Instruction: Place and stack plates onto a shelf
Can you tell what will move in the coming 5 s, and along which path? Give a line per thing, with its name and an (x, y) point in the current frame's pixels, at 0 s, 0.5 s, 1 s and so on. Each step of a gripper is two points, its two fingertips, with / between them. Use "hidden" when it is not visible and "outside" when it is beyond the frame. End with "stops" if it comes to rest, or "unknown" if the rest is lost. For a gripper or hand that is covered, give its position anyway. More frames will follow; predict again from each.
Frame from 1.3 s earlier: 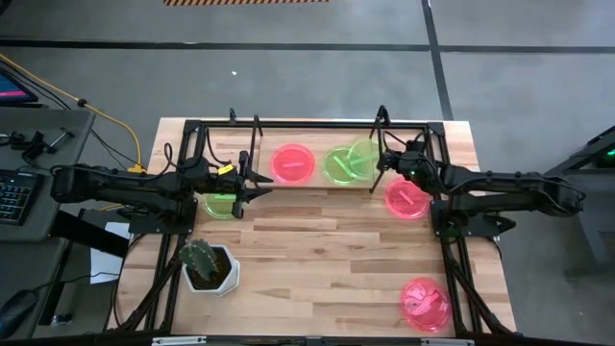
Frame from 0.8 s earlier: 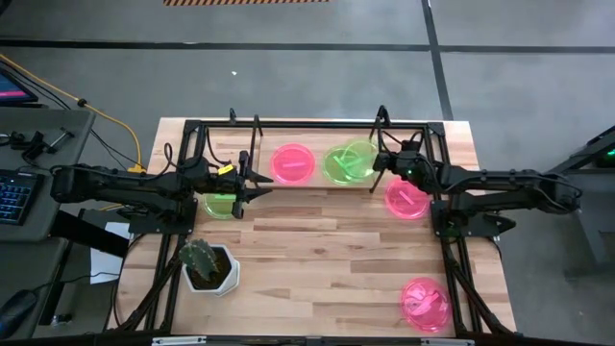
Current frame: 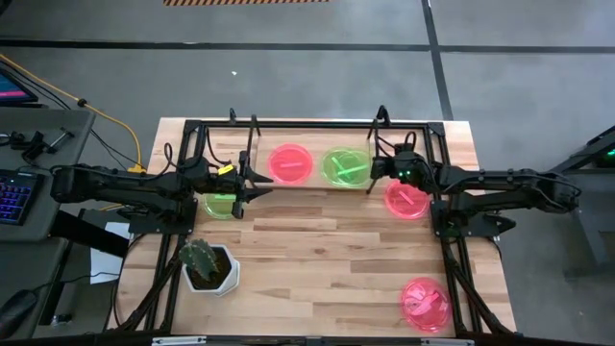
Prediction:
green plate: (351, 168) (349, 168) (346, 168) (344, 167) (344, 167) (344, 167) (342, 165) stops
robot's right gripper: (373, 159)/(377, 158) (372, 161)/(377, 159) (384, 164)/(390, 162) (378, 154)/(378, 154) (348, 192)/(348, 192) (360, 194)/(360, 194) (360, 182)/(360, 182) (350, 186)/(350, 186) (334, 193)/(334, 193) (345, 193)/(345, 193) (347, 184)/(347, 184)

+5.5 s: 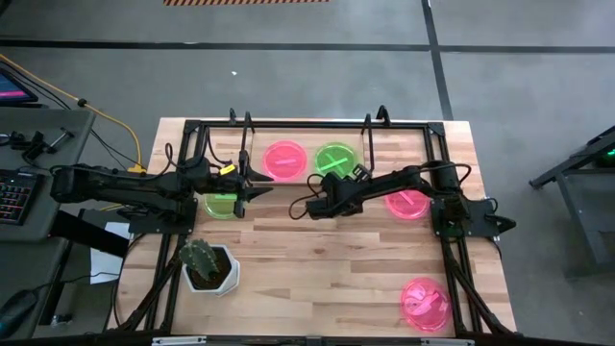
robot's right gripper: (348, 179)/(348, 179) (347, 186)/(347, 186) (345, 204)/(345, 204) (344, 189)/(344, 189) (343, 191)/(343, 191) (343, 192)/(343, 192) (344, 196)/(344, 196) (370, 207)/(370, 207) (389, 216)/(397, 210) stops

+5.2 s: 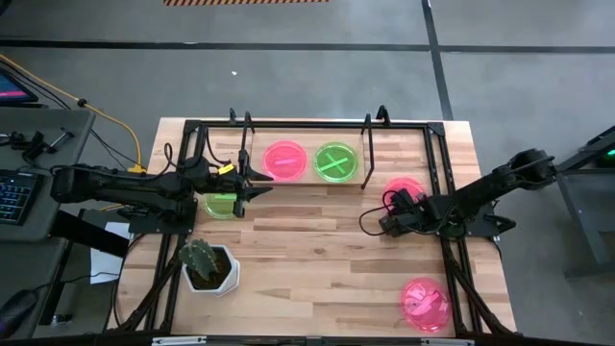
pink plate: (406, 198) (393, 208) (369, 232) (368, 232) (368, 232) (368, 232) (367, 232) (360, 236) (354, 240) stops
robot's right gripper: (391, 211)/(395, 209) (382, 223)/(382, 223) (364, 237)/(364, 237) (374, 224)/(374, 224) (387, 219)/(389, 218) (383, 221)/(390, 218) (381, 222)/(384, 221) (374, 224)/(374, 224) (373, 219)/(374, 218) (367, 223)/(372, 220) (361, 233)/(366, 229)

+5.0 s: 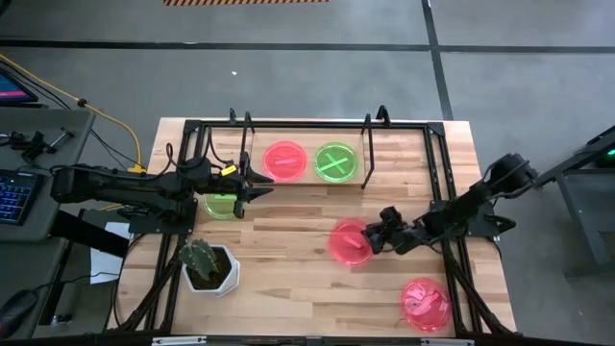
pink plate: (351, 241) (347, 254) (344, 261) (344, 261) (344, 261) (344, 261) (343, 262) (338, 265) (327, 258) (310, 221) (300, 177)
robot's left gripper: (274, 182)/(274, 189) (274, 182)/(274, 189) (274, 182)/(274, 189) (274, 182)/(274, 189) (274, 182)/(274, 189) (274, 182)/(274, 189) (274, 182)/(274, 189) (274, 182)/(274, 189) (274, 181)/(274, 189) (273, 179)/(272, 186) (258, 185)/(256, 193)
robot's right gripper: (361, 233)/(366, 229) (361, 238)/(361, 238) (357, 238)/(357, 238) (357, 239)/(357, 239) (372, 255)/(378, 250) (365, 263)/(374, 258) (360, 262)/(368, 261) (361, 261)/(361, 261) (348, 252)/(348, 252) (332, 220)/(332, 220) (324, 170)/(324, 170)

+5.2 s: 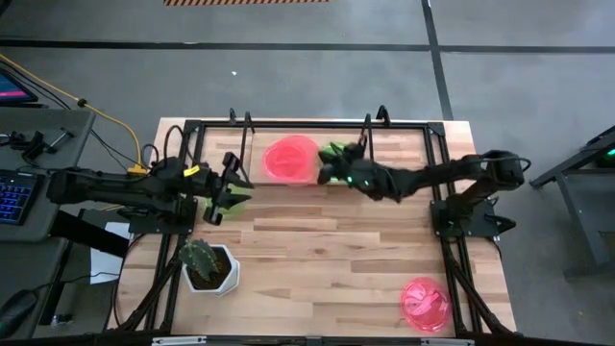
pink plate: (297, 159) (293, 152) (286, 155) (285, 160) (283, 164) stops
robot's left gripper: (255, 188)/(252, 196) (255, 190)/(253, 198) (256, 190)/(253, 198) (256, 190)/(253, 198) (257, 191)/(255, 199) (258, 190)/(256, 198) (265, 186)/(264, 194) (269, 188)/(268, 196) (269, 189)/(268, 196) (269, 189)/(268, 196) (280, 191)/(280, 198)
robot's right gripper: (320, 153)/(320, 153) (309, 141)/(309, 141) (301, 143)/(301, 143) (298, 148)/(299, 148) (300, 147)/(307, 143) (329, 186)/(334, 178) (338, 192)/(341, 182) stops

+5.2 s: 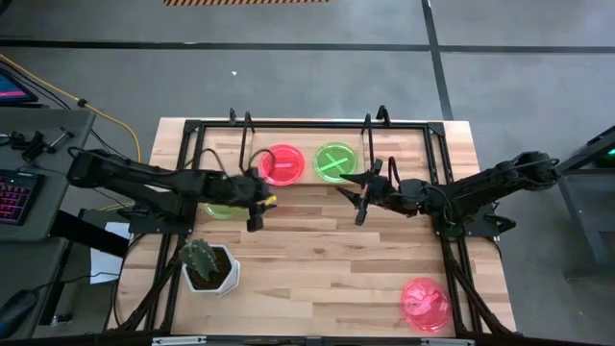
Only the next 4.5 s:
green plate: (225, 198) (225, 198) (225, 198) (225, 198) (225, 200) (235, 209) (265, 214) (296, 196) (322, 170) (333, 162)
robot's left gripper: (275, 198)/(275, 205) (252, 203)/(255, 209) (238, 206)/(241, 211) (238, 202)/(242, 207) (238, 202)/(239, 203) (251, 217)/(251, 217) (266, 237)/(266, 237) (295, 209)/(295, 209) (317, 187)/(317, 187) (329, 181)/(329, 181)
robot's right gripper: (336, 187)/(340, 177) (336, 186)/(340, 176) (336, 186)/(340, 176) (336, 186)/(340, 176) (336, 186)/(340, 176) (336, 187)/(340, 177) (336, 187)/(340, 177) (338, 180)/(342, 170) (350, 186)/(352, 175) (349, 187)/(353, 176)

